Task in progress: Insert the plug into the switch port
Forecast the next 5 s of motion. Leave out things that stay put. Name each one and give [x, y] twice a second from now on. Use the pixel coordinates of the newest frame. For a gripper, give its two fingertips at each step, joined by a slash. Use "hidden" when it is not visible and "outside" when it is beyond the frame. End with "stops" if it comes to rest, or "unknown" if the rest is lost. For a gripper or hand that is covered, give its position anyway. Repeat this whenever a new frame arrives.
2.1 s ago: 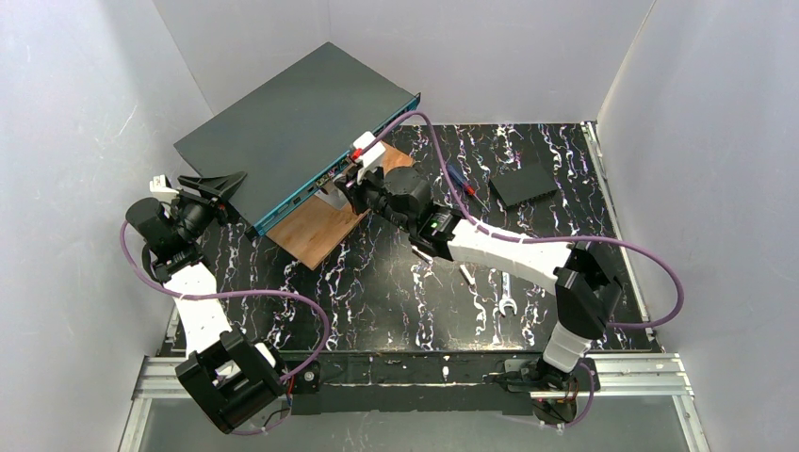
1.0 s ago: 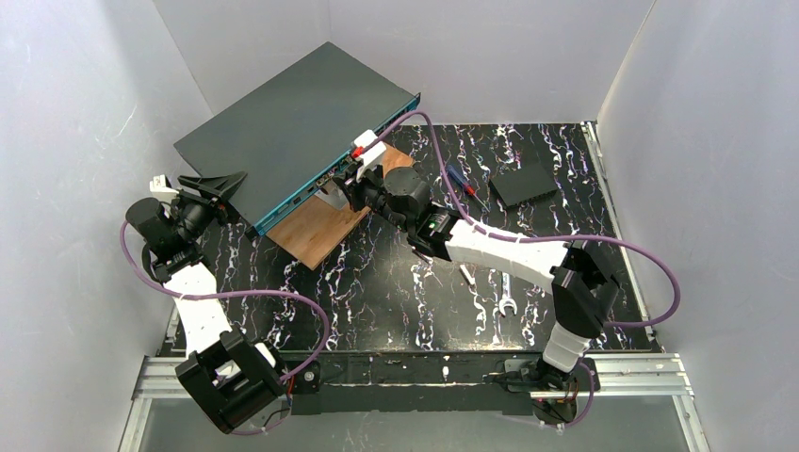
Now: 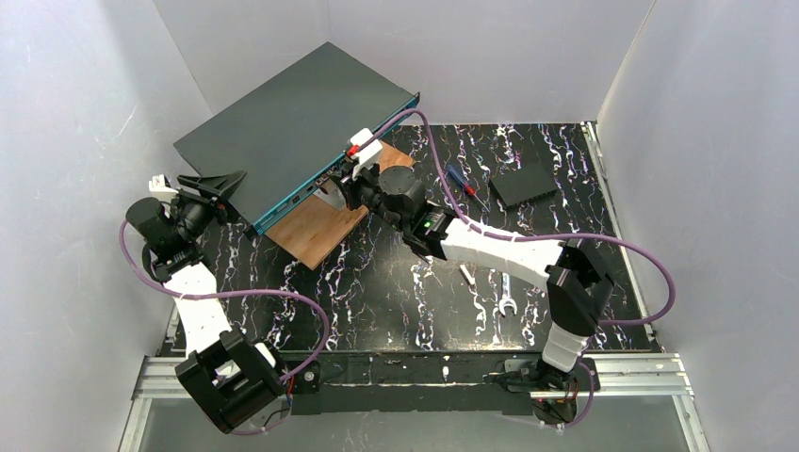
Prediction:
robot's left gripper: [248, 189]/[244, 174] [249, 189]/[245, 174] [249, 189]/[245, 174] [249, 189]/[245, 174] [249, 189]/[245, 174] [249, 189]/[245, 174] [248, 201]/[247, 173] [235, 220]/[242, 184] [209, 227]/[237, 192] [249, 221]/[283, 209] [296, 217]/[326, 212]
robot's right gripper: [332, 173]/[332, 173] [337, 176]/[337, 176] [374, 178]/[374, 178] [421, 221]/[426, 218] [450, 245]/[468, 240] [451, 263]/[473, 257] [449, 265]/[473, 259] [449, 263]/[475, 256] [451, 269]/[477, 263] [451, 274]/[472, 269] [462, 281]/[470, 278]

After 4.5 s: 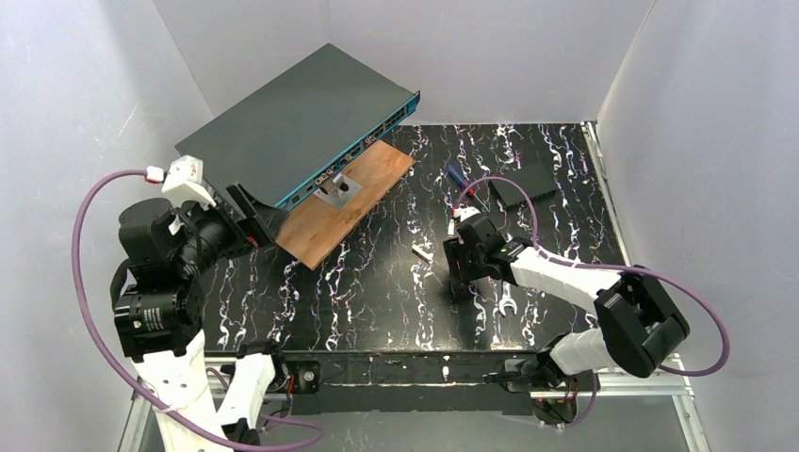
small silver plug: hidden hidden hidden hidden hidden [413, 247] [413, 246] [413, 243] [404, 232] [402, 225] [408, 223]
robot's left gripper: [251, 221]/[285, 209] [299, 218]/[330, 213] [351, 222]/[381, 221] [370, 229]/[394, 221] [399, 234]/[413, 229] [399, 239]/[410, 235] [406, 241]/[410, 239] [405, 235]/[409, 234] [397, 223]/[400, 224] [397, 212]/[400, 214] [402, 207]/[404, 210]
robot's right gripper: [451, 275]/[472, 269] [462, 281]/[469, 279] [463, 273]/[463, 273] [436, 249]/[436, 249] [412, 255]/[412, 255] [409, 252]/[409, 252] [410, 251]/[410, 251] [404, 251]/[413, 242] [414, 231]/[425, 217] [418, 228]/[420, 211] [419, 228]/[418, 213]

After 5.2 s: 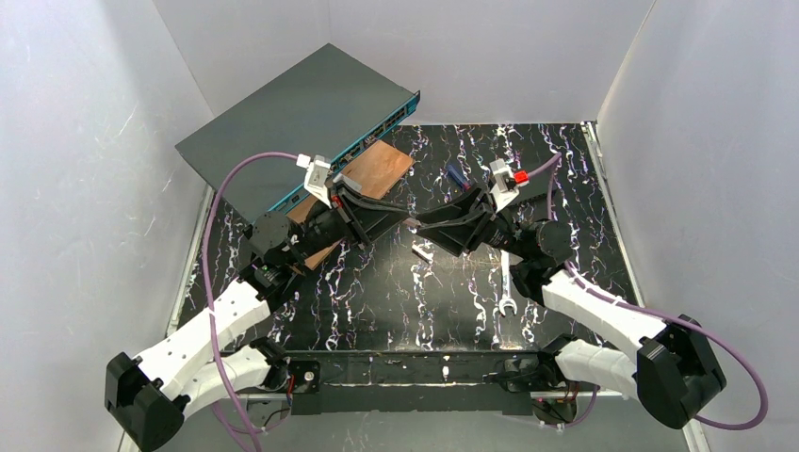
small silver plug: [411, 221] [413, 222] [410, 221] [405, 216] [403, 210] [405, 208] [403, 207] [387, 207] [366, 193] [359, 182] [349, 178]
robot's left gripper: [407, 207]/[408, 210] [408, 207]/[409, 210] [401, 207]/[405, 212] [328, 170]/[365, 177] [248, 174]/[290, 158] [204, 195]/[228, 161] [227, 202]/[230, 169] [244, 190]/[239, 161] [251, 186]/[244, 162] stops
robot's right gripper: [418, 227]/[417, 214] [419, 224]/[418, 217] [417, 223]/[417, 220] [416, 218]/[416, 215] [414, 214]/[415, 211] [415, 211]/[417, 208] [415, 211]/[417, 208] [390, 218]/[392, 214] [372, 199]/[375, 196] [365, 189]/[368, 185] [352, 183]/[356, 179]

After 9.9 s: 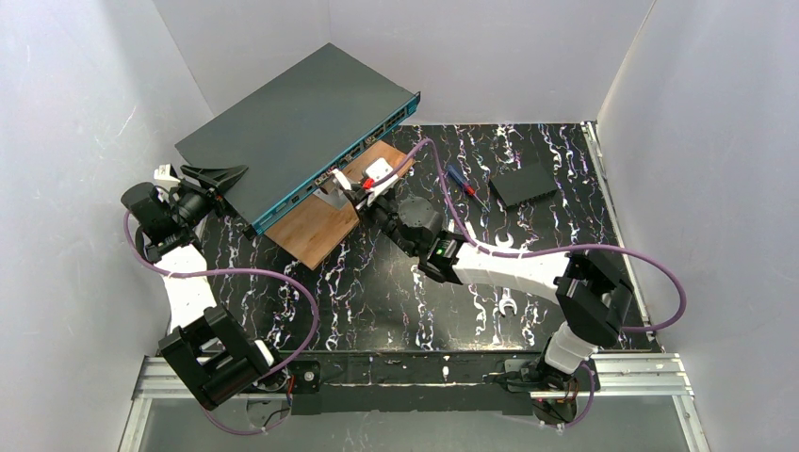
robot's right gripper: [345, 190]/[348, 187] [346, 188]/[350, 185] [349, 185]/[353, 182] [350, 187]/[353, 184] [349, 185]/[352, 182] [348, 184]/[351, 181] [346, 185]/[350, 181] [345, 182]/[349, 179] [341, 178]/[345, 175] [335, 171]/[338, 168] [334, 176]/[348, 166]

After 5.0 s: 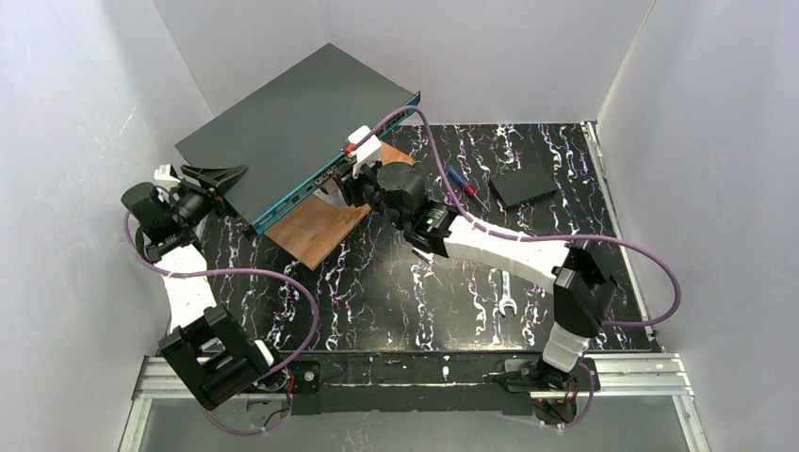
robot's left gripper: [252, 185]/[247, 168] [252, 185]/[247, 169] [252, 185]/[247, 169] [252, 185]/[247, 169] [252, 185]/[247, 169] [252, 185]/[247, 168] [251, 185]/[246, 168] [251, 184]/[246, 167] [252, 185]/[247, 169] [253, 196]/[247, 166] [238, 216]/[242, 176]
robot's right gripper: [333, 175]/[346, 166] [345, 172]/[350, 169] [347, 171]/[347, 171] [342, 175]/[342, 175] [338, 171]/[338, 171] [336, 170]/[336, 170] [336, 169]/[336, 169] [335, 168]/[335, 168] [342, 173]/[342, 173] [373, 182]/[378, 179] [396, 197]/[423, 181]

